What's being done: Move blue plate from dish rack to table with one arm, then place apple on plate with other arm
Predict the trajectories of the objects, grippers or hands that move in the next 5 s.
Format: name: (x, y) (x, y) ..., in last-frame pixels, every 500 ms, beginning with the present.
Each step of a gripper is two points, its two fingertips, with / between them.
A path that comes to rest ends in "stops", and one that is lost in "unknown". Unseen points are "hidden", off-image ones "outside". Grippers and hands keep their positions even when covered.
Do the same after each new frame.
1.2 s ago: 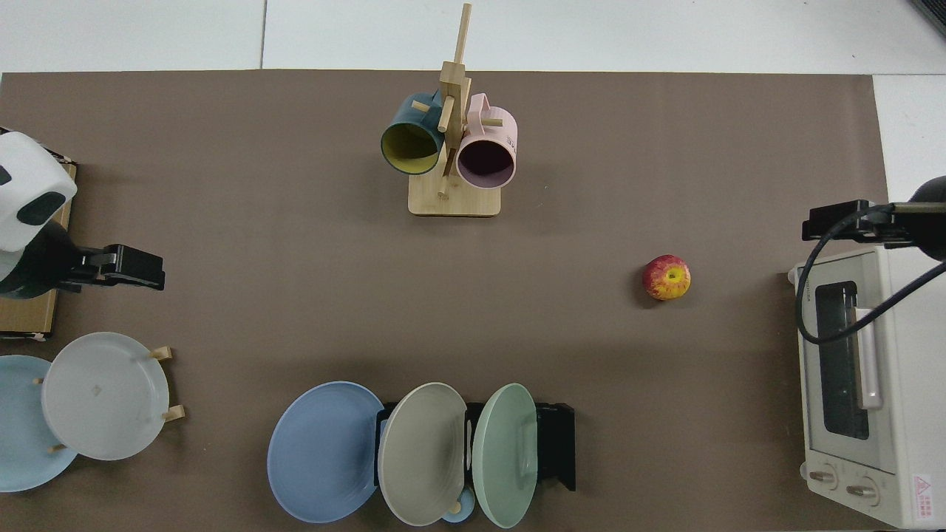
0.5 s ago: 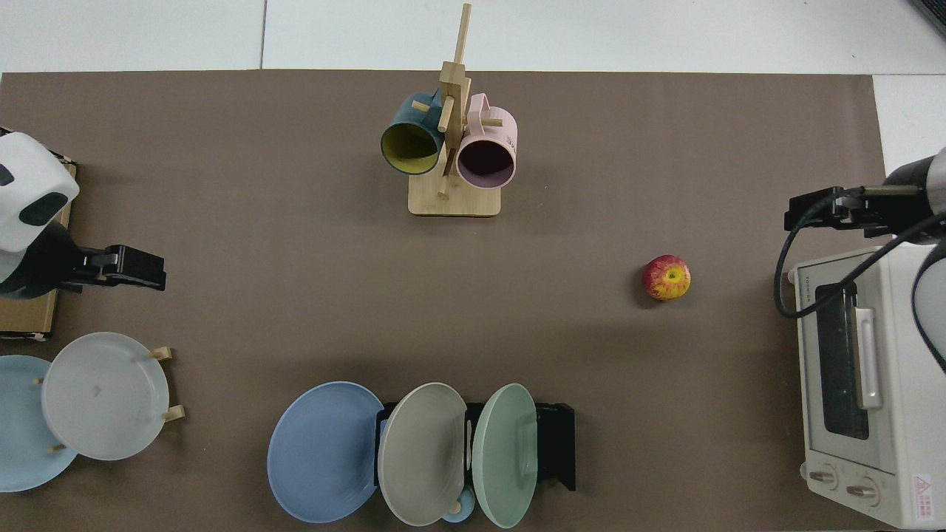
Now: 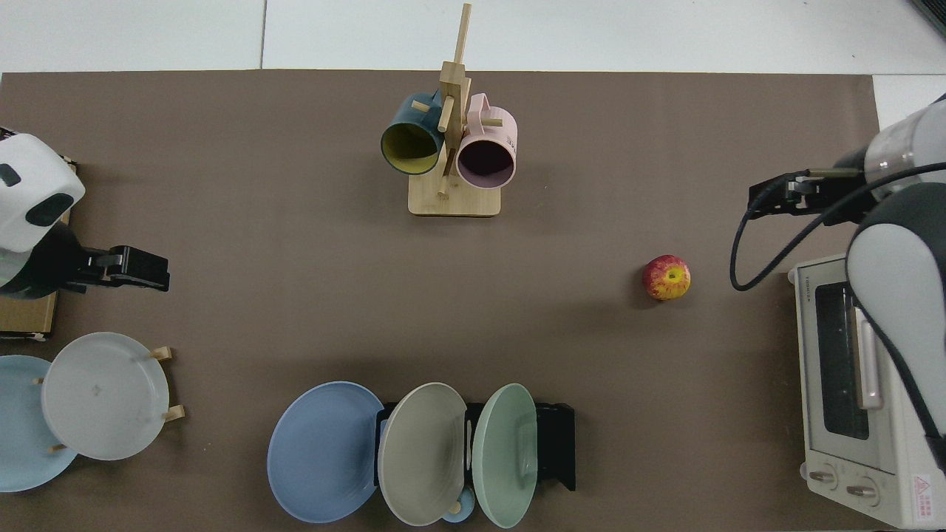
blue plate: (325, 452) (325, 452) (325, 452) (325, 452) (318, 448) (297, 389) (320, 307) (416, 282) (460, 291) (458, 299) (457, 304)
red-yellow apple: (667, 278) (667, 278) (667, 278) (667, 278) (667, 278) (677, 263) (708, 248) (724, 248) (722, 251) (718, 251) (664, 261)
robot's left gripper: (184, 299)/(106, 302) (290, 410)/(214, 414) (321, 442)/(256, 445) (312, 442)/(265, 444) (282, 428)/(272, 428) (248, 390)/(241, 390) (277, 288)/(271, 290) (405, 288)/(400, 291) (416, 308)/(411, 311) (415, 313)/(404, 318) (411, 302)/(359, 319)
robot's right gripper: (779, 205)/(712, 197) (723, 229)/(665, 223) (702, 255)/(648, 250) (700, 271)/(647, 268) (686, 279)/(645, 277) (693, 265)/(652, 263) (744, 238)/(693, 236) (753, 243)/(701, 241) (740, 247)/(690, 244) (738, 247)/(688, 244) (726, 249)/(676, 246)

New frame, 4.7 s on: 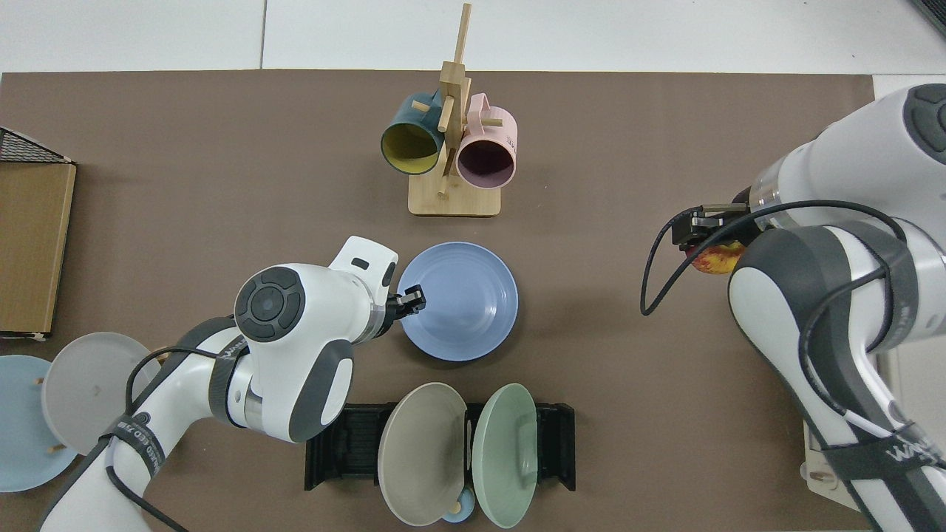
red-yellow apple: (717, 251) (631, 268) (568, 283) (513, 296) (466, 309) stops
robot's left gripper: (418, 306)/(390, 319) (388, 296)/(332, 314) (270, 301)/(201, 313) (182, 299)/(106, 308) (141, 296)/(64, 303) stops
robot's right gripper: (737, 247)/(687, 244) (684, 255)/(633, 252) (560, 288)/(513, 278) (496, 302)/(455, 292) (486, 315)/(445, 306) (503, 298)/(447, 284) (637, 222)/(573, 219) (816, 196)/(747, 202) (831, 242)/(760, 246) (831, 249)/(759, 249) (825, 251)/(753, 249)

